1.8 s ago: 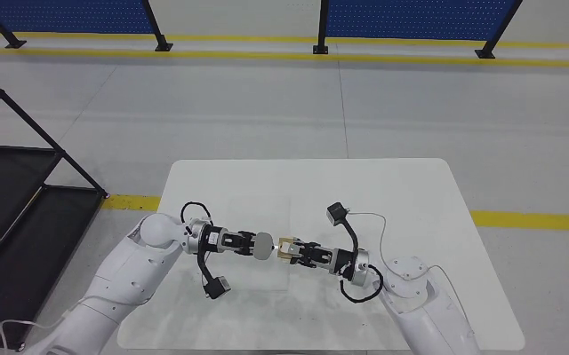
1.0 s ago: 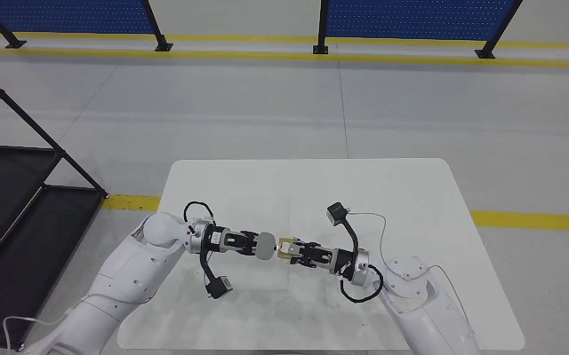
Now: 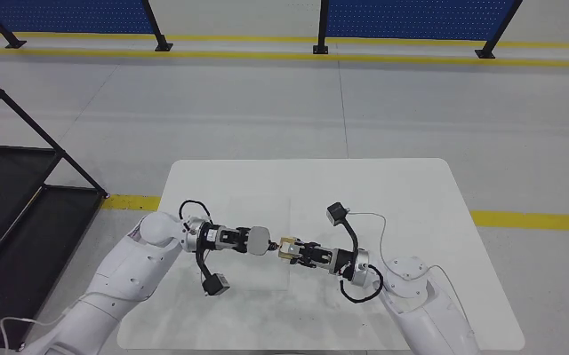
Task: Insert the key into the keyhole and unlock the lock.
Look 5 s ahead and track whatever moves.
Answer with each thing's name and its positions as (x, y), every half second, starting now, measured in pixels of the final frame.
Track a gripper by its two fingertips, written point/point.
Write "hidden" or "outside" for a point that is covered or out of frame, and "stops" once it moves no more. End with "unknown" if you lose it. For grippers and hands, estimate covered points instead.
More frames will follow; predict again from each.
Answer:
robot's left gripper: (267, 242)/(272, 248) (260, 228)/(260, 264) (261, 223)/(261, 261) (269, 200)/(267, 259) (263, 200)/(263, 252) (273, 206)/(273, 247) (267, 215)/(264, 236) (269, 237)/(263, 246) (271, 240)/(263, 247) (272, 238)/(264, 247) (275, 243)/(273, 247)

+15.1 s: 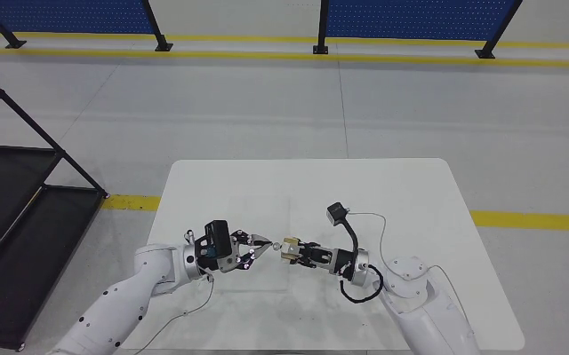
brass padlock: (294, 250) (294, 250) (294, 250) (295, 250) (299, 250) (308, 251) (316, 252) (323, 253) (324, 252) (312, 256) (308, 256)
small silver key: (279, 247) (279, 247) (279, 247) (280, 246) (286, 245) (295, 248) (305, 250) (313, 252) (314, 251) (305, 247) (320, 250)
robot's left gripper: (273, 241)/(273, 242) (260, 230)/(262, 235) (224, 201)/(247, 252) (208, 197)/(234, 244) stops
robot's right gripper: (281, 248)/(281, 248) (281, 248)/(281, 248) (281, 248)/(281, 248) (281, 248)/(281, 248) (289, 245)/(289, 245) (302, 252)/(302, 252) (311, 252)/(312, 252) (313, 252)/(314, 252) (316, 251)/(316, 251) (306, 241)/(330, 254) (314, 216)/(347, 227)

